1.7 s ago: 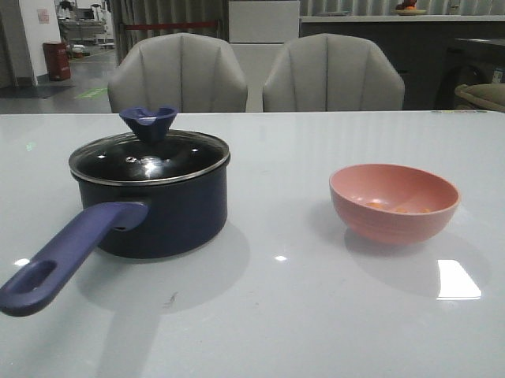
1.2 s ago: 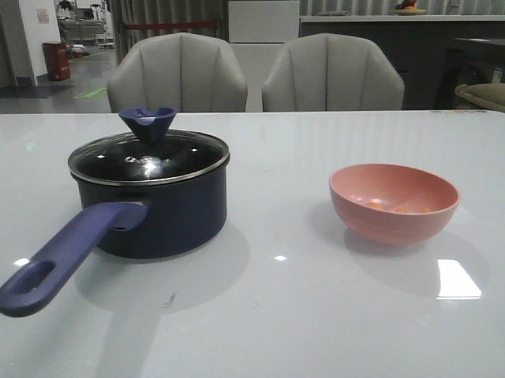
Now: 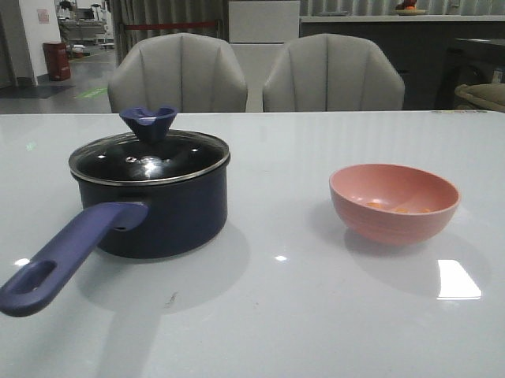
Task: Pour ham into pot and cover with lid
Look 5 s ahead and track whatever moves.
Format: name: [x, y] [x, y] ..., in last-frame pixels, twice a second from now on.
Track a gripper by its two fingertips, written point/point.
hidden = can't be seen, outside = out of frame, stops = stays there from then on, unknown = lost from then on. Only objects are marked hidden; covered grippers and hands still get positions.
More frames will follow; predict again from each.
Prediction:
glass lid with blue knob: [149, 152] [149, 152] [149, 152] [149, 152] [149, 152] [149, 152] [150, 152] [149, 152] [99, 136] [48, 120] [7, 123]
left gripper: outside outside outside [6, 35]/[79, 33] [86, 66]/[155, 68] [111, 91]/[178, 92] [116, 112]/[183, 111] [120, 132]/[187, 131] [77, 115]/[124, 113] [34, 98]/[60, 96] [0, 85]/[11, 83]

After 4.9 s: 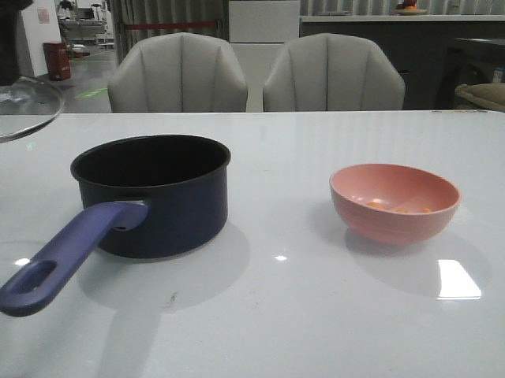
glass lid with blue knob: [8, 107] [4, 182] [2, 225] stops

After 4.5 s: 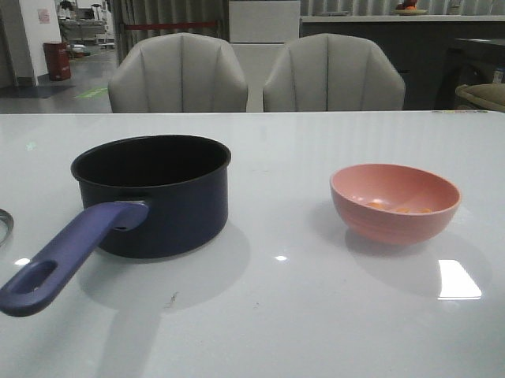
pink bowl: [395, 203] [395, 203] [395, 203] [336, 163] [263, 113] [190, 63] [173, 60] [156, 57] [141, 56] [128, 58] [163, 69]
orange ham slices: [397, 210] [397, 210] [397, 210] [339, 172] [267, 124] [196, 76] [182, 88] [168, 99] [159, 106] hidden hidden
right gripper: outside outside [425, 176]/[477, 180] [370, 144]/[414, 146] [300, 104]/[333, 103] [231, 64]/[254, 62] [201, 73]/[224, 74] [171, 83]/[193, 86] [147, 85]/[170, 89] [132, 76]/[158, 80] [171, 78]/[197, 81]

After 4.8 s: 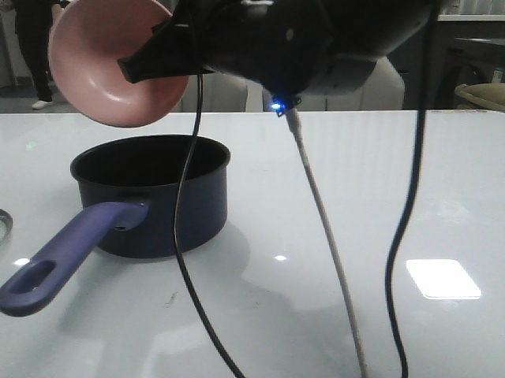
pink bowl: [120, 60] [230, 82] [339, 105] [387, 155] [391, 203] stops
right gripper: [124, 71]/[150, 75] [244, 88]/[269, 91] [364, 105]/[387, 108] [413, 150]/[438, 152] [417, 159]/[450, 159] [430, 34]/[481, 31] outside outside outside outside outside

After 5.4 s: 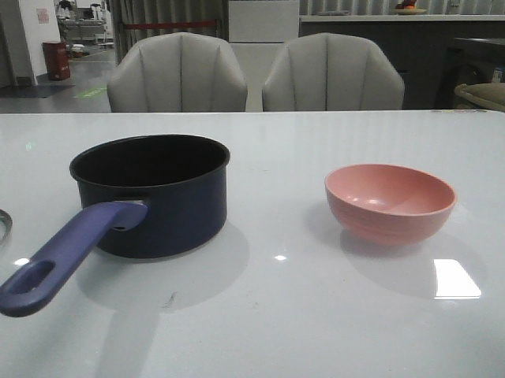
glass lid with blue knob: [3, 226] [3, 226] [4, 226] [4, 225] [5, 225] [4, 197] [36, 131] [107, 105] [139, 132] [149, 147] [150, 148]
left gripper: outside outside outside outside outside outside outside [72, 90]/[133, 91] [108, 115]/[167, 117] [118, 133]/[177, 133] [119, 136]/[179, 136]

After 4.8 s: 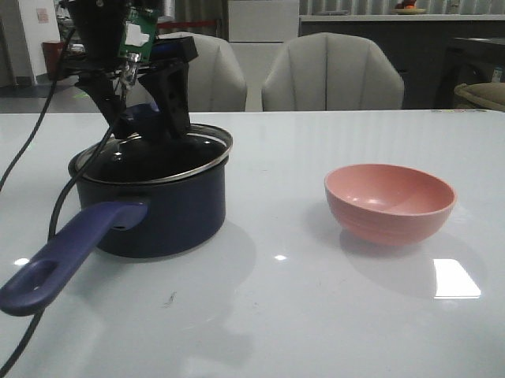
glass lid with blue knob: [153, 148] [145, 147] stops

